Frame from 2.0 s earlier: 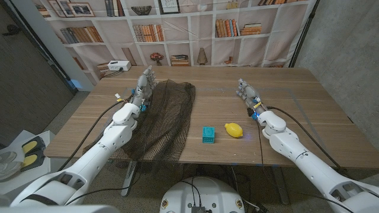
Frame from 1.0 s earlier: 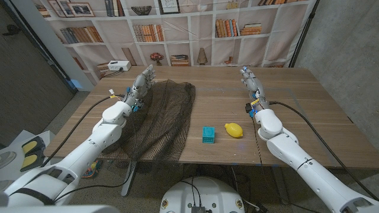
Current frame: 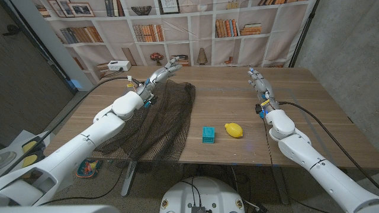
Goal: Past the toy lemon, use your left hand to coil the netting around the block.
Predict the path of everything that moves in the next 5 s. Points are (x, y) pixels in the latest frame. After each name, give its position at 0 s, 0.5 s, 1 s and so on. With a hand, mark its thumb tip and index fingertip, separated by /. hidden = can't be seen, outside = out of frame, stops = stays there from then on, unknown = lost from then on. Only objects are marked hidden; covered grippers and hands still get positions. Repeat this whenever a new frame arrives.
left robot hand: (181, 66)/(178, 57) (195, 73)/(193, 60) (206, 82)/(207, 67) (214, 93)/(217, 76) (219, 107)/(226, 89) (221, 119)/(230, 102) (217, 127)/(228, 112) (214, 133)/(226, 119) (213, 137)/(226, 124) (211, 142)/(225, 128) (210, 145)/(223, 131)
right robot hand: (249, 82)/(250, 68) (250, 83)/(252, 69) (252, 84)/(254, 71) (253, 86)/(255, 72) (254, 88)/(256, 74) (256, 91)/(259, 77) (257, 92)/(261, 79) (258, 94)/(262, 81) (259, 96)/(263, 83) (260, 98)/(264, 85) (261, 100)/(264, 87)

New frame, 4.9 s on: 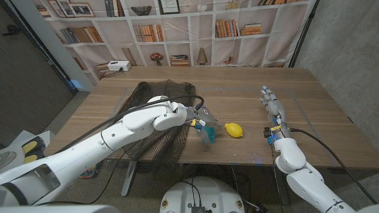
teal block: (208, 135) (208, 135) (208, 135) (209, 135) (210, 129) (208, 117) (203, 108) (190, 106) (177, 103) (169, 103) (163, 105)
left robot hand: (210, 144)/(224, 131) (210, 146)/(222, 132) (205, 144)/(220, 135) (203, 142)/(217, 137) (203, 136)/(217, 129) (203, 124)/(217, 117) (197, 117)/(210, 108) (185, 114)/(197, 106) (173, 111)/(184, 103) (166, 111)/(175, 103) (159, 112)/(169, 103)
right robot hand: (261, 99)/(264, 86) (261, 101)/(264, 88) (262, 102)/(265, 89) (261, 102)/(264, 89) (260, 101)/(263, 88) (259, 99)/(261, 86) (255, 95)/(256, 81) (250, 91)/(251, 78) (245, 88)/(245, 75) stops

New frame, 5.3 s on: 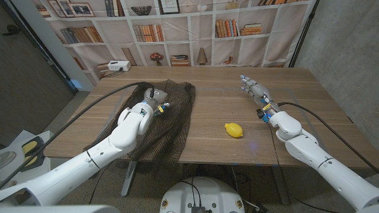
left robot hand: (156, 114)/(166, 105) (153, 115)/(163, 106) (159, 112)/(157, 100) (165, 101)/(151, 94) (165, 90)/(150, 84) (166, 80)/(149, 74) (169, 75)/(152, 69) (175, 74)/(159, 67) (184, 76)/(168, 68) (192, 80)/(178, 73) (195, 91)/(190, 81)
right robot hand: (242, 88)/(242, 76) (241, 88)/(241, 75) (241, 87)/(241, 75) (241, 86)/(241, 74) (241, 86)/(241, 73) (240, 85)/(239, 73) (238, 86)/(237, 73) (237, 86)/(235, 74) stops

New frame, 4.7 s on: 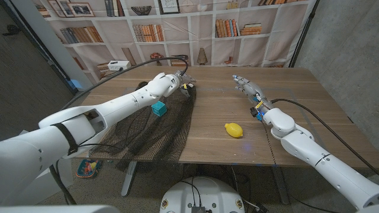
teal block: (159, 108) (159, 108) (159, 108) (160, 106) (160, 104) (161, 102) stops
left robot hand: (195, 81)/(182, 75) (195, 98)/(194, 85) (190, 94)/(194, 88) (184, 84)/(187, 79) (178, 75)/(181, 70) (174, 68)/(177, 64) (178, 74)/(181, 69) (180, 86)/(179, 84) (180, 102)/(175, 103) (179, 118)/(171, 115) (182, 120)/(171, 115)

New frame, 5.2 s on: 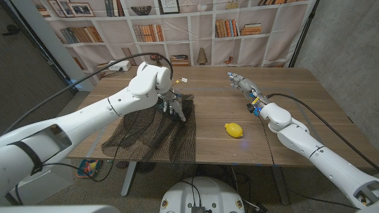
left robot hand: (184, 120)/(172, 113) (191, 120)/(177, 110) (182, 121)/(169, 110) (161, 118)/(148, 109) (140, 115)/(128, 107) (135, 115)/(123, 108) (126, 119)/(114, 114) (116, 124)/(103, 121) (118, 127)/(104, 124) (122, 133)/(113, 131) (123, 134)/(117, 133)
right robot hand: (231, 85)/(228, 73) (230, 86)/(228, 74) (229, 87)/(226, 76) (227, 87)/(224, 76) (225, 88)/(222, 77) (223, 88)/(222, 77) stops

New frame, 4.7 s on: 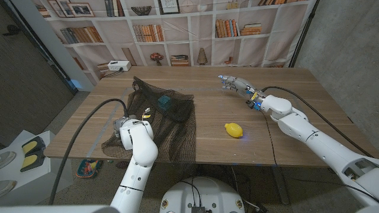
dark mesh netting: (155, 125) (155, 126) (156, 125) (157, 123) (159, 121) (160, 119) (160, 116) (160, 111) (159, 105) stops
left robot hand: (122, 135)/(117, 135) (123, 133)/(117, 131) (123, 126)/(117, 124) (123, 115)/(117, 113) (124, 103)/(118, 101) (127, 91)/(122, 88) (134, 80)/(128, 76) (144, 70)/(137, 66) (155, 64)/(148, 60) (168, 66)/(160, 61) (165, 72)/(156, 69)
right robot hand: (223, 87)/(219, 76) (222, 87)/(219, 76) (222, 86)/(219, 75) (222, 85)/(218, 75) (223, 85)/(219, 74) (224, 85)/(220, 74) (226, 85)/(224, 74) (229, 85)/(226, 74) (231, 86)/(228, 75) stops

